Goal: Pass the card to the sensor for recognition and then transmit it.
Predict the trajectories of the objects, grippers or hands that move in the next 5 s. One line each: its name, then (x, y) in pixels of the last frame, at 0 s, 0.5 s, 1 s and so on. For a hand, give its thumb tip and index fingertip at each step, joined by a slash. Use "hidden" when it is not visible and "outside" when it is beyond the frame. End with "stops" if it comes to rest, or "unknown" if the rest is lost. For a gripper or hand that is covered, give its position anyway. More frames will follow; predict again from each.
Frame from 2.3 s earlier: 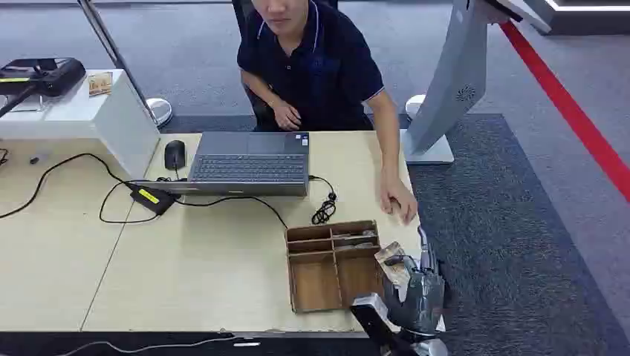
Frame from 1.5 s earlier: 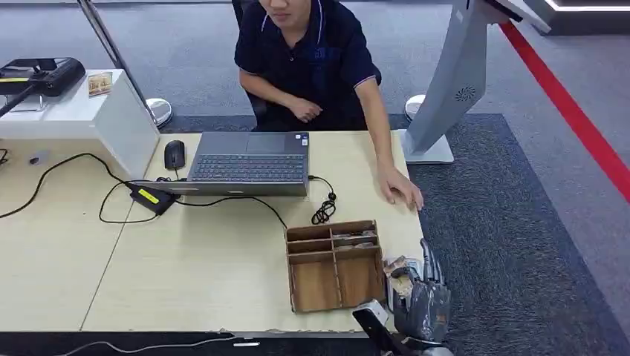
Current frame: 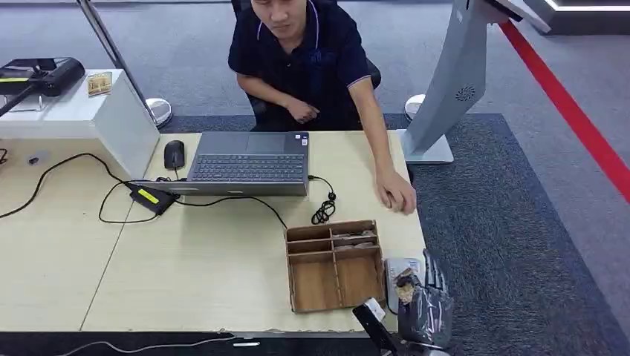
tan printed card: (406, 287) (408, 288) (428, 272) (438, 250) (425, 230) (397, 216) (370, 168) (385, 158) (378, 156) stops
robot hand: (404, 289)/(398, 282) (407, 291)/(400, 285) (425, 276)/(419, 268) (433, 256)/(427, 247) (417, 238)/(411, 226) (393, 235)/(398, 216) (374, 230)/(419, 190) (365, 235)/(407, 191) (356, 244)/(389, 197) (352, 255)/(379, 207) (350, 263)/(375, 214)
human hand on the right: (388, 207)/(397, 209) (388, 207)/(397, 209) (388, 207)/(397, 209) (393, 198)/(404, 206) (396, 184)/(412, 199) (369, 185)/(380, 198) (365, 157)/(373, 164) (381, 154)/(389, 153) (375, 158)/(378, 160) (374, 159)/(372, 164) (374, 159)/(373, 163)

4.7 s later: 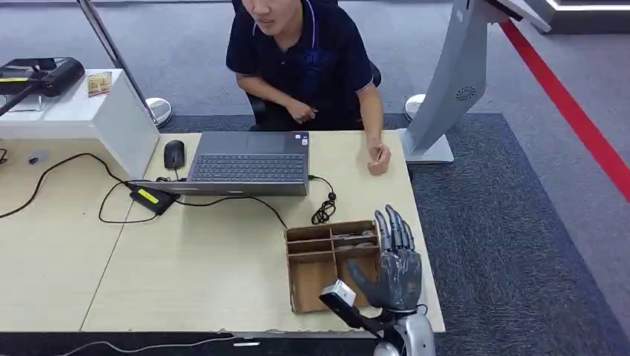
robot hand: (351, 261)/(377, 211) (349, 264)/(373, 216) (347, 267)/(370, 218) (345, 268)/(368, 219) (344, 268)/(365, 219) (342, 264)/(362, 214) (340, 259)/(359, 209) (338, 241)/(357, 192) (337, 241)/(356, 191) (336, 246)/(356, 196) (335, 251)/(355, 201)

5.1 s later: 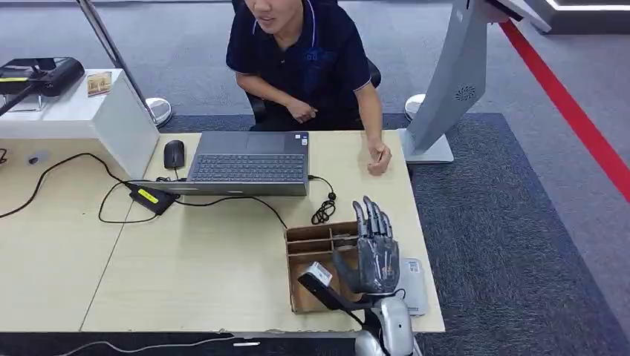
robot hand: (335, 252)/(355, 202) (340, 246)/(362, 196) (343, 244)/(364, 195) (346, 246)/(368, 197) (347, 246)/(367, 197) (347, 246)/(365, 197) (347, 245)/(365, 196) (348, 244)/(365, 195) (348, 243)/(364, 196) (350, 243)/(359, 206) (354, 245)/(358, 221)

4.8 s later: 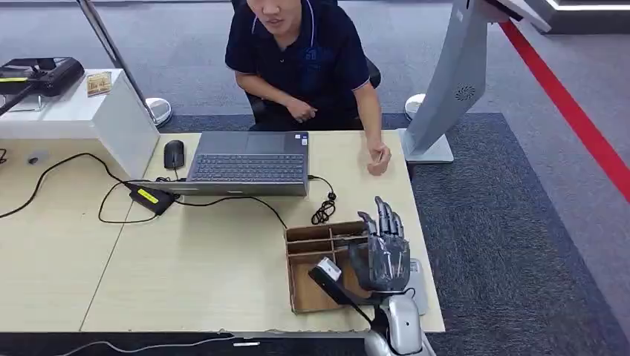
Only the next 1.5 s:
tan printed card: (354, 238) (355, 241) (355, 243) (372, 226)
robot hand: (352, 244)/(358, 213) (357, 246)/(357, 232) (360, 246)/(356, 237) (381, 232)/(373, 224)

